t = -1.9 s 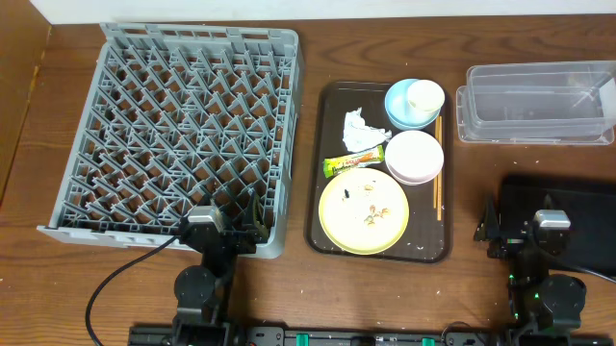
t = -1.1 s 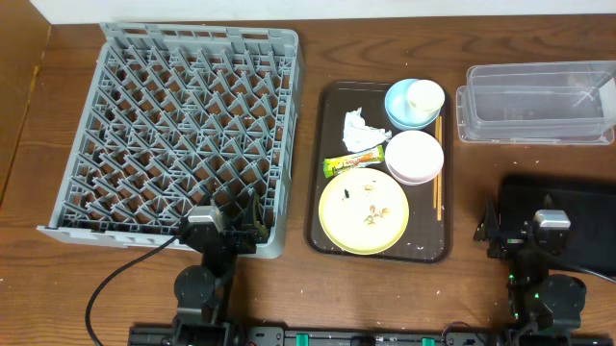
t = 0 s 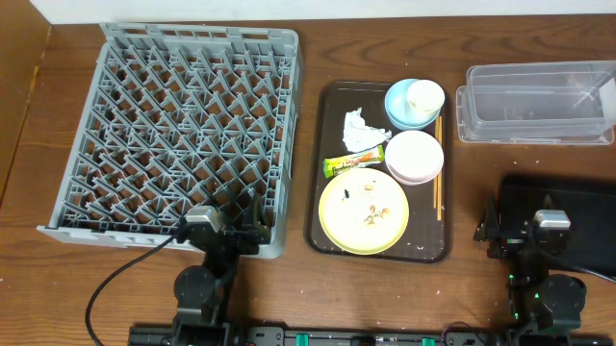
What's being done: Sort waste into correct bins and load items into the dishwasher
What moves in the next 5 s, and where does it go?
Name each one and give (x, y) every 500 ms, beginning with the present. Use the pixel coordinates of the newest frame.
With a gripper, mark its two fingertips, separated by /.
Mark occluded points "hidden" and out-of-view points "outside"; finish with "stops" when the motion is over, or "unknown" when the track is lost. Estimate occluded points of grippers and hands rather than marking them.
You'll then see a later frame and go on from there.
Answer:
left gripper: (211, 194)/(258, 194) (242, 194)/(275, 201) (273, 187)/(294, 199) (306, 154)/(318, 161) (325, 154)/(345, 160) (345, 154)/(372, 159) (352, 148)/(379, 153) (356, 140)/(380, 147) (358, 137)/(381, 144) (348, 135)/(375, 138) (353, 163)/(383, 167)

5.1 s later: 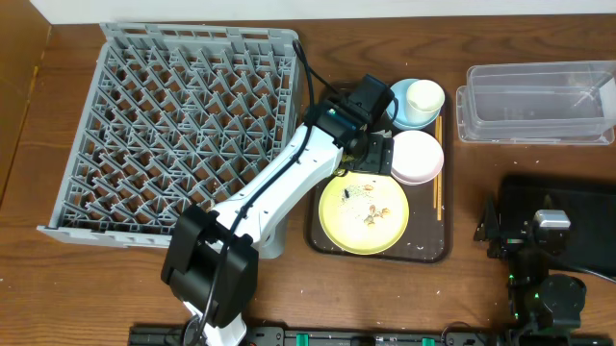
crumpled white napkin: hidden (364, 132) (364, 132) (364, 132) (364, 132) (364, 132) (364, 132) (364, 132) hidden (528, 113) (534, 112)
left gripper: (354, 168)/(385, 173) (313, 132)/(320, 159) (243, 127)/(255, 161) (226, 130)/(241, 163) (215, 132)/(231, 167) (213, 137)/(230, 174) stops
right gripper: (489, 199)/(549, 196) (489, 199)/(549, 196) (485, 192)/(542, 190) (507, 199)/(552, 180) (461, 124)/(511, 98) (361, 125)/(386, 106) (338, 133)/(370, 120) (361, 133)/(382, 123) (435, 80)/(446, 75) (500, 61)/(535, 79) (407, 108)/(438, 103)

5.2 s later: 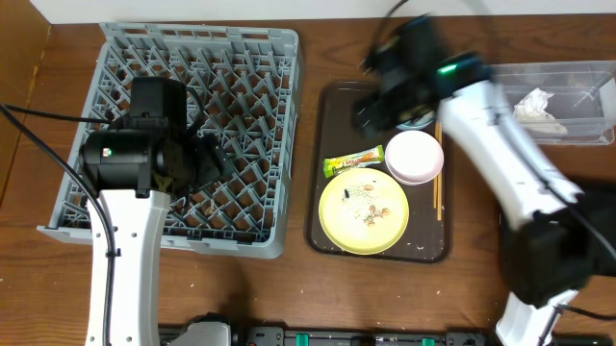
green and orange snack wrapper: (353, 161) (353, 161) (354, 160) (373, 145) (461, 91) (517, 99) (518, 108) (511, 111) stops
pink bowl: (414, 157) (414, 157) (414, 157) (414, 157) (414, 157) (414, 157) (414, 157) (414, 157) (413, 157) (401, 145) (372, 112)
right gripper: (361, 129)/(387, 111) (341, 168)/(363, 149) (346, 167)/(359, 152) (369, 145)/(375, 139) (463, 75)/(468, 70) (527, 64)/(569, 94) (448, 92)/(487, 106) (378, 131)/(409, 128) (378, 161)/(403, 160) (370, 149)/(386, 147) (347, 117)/(359, 117)

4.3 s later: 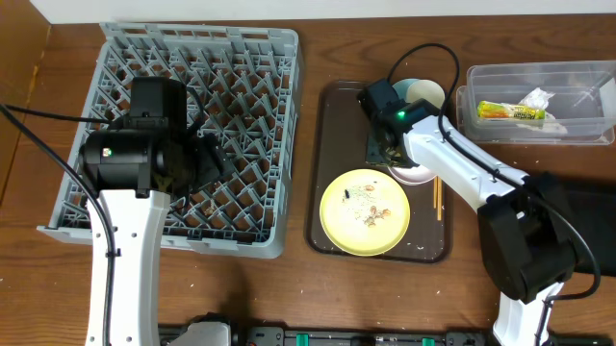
pink bowl: (413, 158) (384, 125) (354, 93) (283, 35) (232, 76) (220, 94) (230, 102) (246, 107) stops
right gripper: (379, 161)/(397, 160) (356, 130)/(369, 129) (334, 99)/(342, 98) (272, 40)/(277, 49) (222, 76)/(227, 85) (207, 94)/(213, 103) (257, 68)/(263, 82) (343, 13)/(350, 38) (402, 100)/(439, 96) (403, 112)/(437, 107) (402, 115)/(435, 109)

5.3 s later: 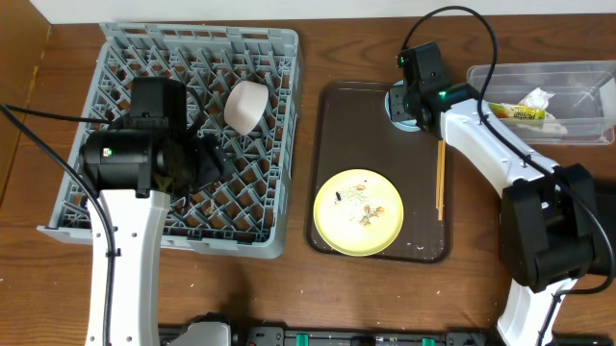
white cup: hidden (423, 101) hidden hidden hidden (369, 115) stops
light blue bowl: (412, 104) (412, 104) (412, 104) (412, 104) (412, 104) (412, 104) (412, 104) (412, 104) (414, 108) (416, 77) (402, 35)
right gripper: (402, 112)/(433, 108) (402, 106)/(435, 101) (404, 111)/(431, 107) (377, 104)/(404, 99) (348, 136)/(379, 127) (364, 81)/(398, 75) (397, 86)/(406, 123) (400, 93)/(408, 136) (403, 102)/(410, 131) (405, 73)/(411, 91) (388, 29)/(392, 40)

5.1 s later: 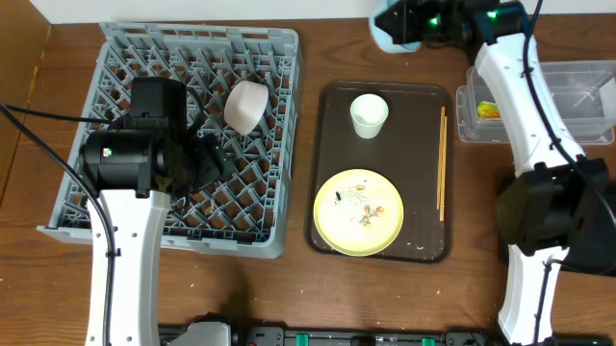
light blue bowl: (395, 26) (244, 59) (204, 90) hidden (207, 122) (209, 130) (209, 132) (212, 134) (224, 145) (235, 155) (240, 160)
right gripper: (378, 19)/(383, 29) (233, 48)/(238, 57) (190, 79)/(195, 88) (191, 111)/(196, 121) (195, 121)/(201, 131) (197, 128)/(203, 138) (197, 128)/(204, 141) (202, 124)/(211, 146) (228, 112)/(236, 136) (255, 99)/(261, 127) (301, 99)/(321, 109)

